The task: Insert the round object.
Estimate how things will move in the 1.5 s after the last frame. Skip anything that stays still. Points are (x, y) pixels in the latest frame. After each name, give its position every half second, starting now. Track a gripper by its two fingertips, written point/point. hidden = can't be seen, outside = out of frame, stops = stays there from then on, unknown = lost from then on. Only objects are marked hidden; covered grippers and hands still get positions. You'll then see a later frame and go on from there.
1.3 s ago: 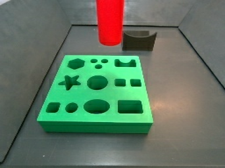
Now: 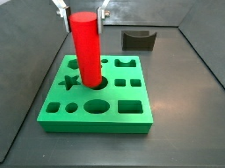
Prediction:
red cylinder: (87, 49) (94, 54) (97, 60) (96, 65)
gripper: (69, 32)/(99, 33) (77, 38)/(107, 40) (81, 45)/(110, 47) (81, 52)/(109, 55)

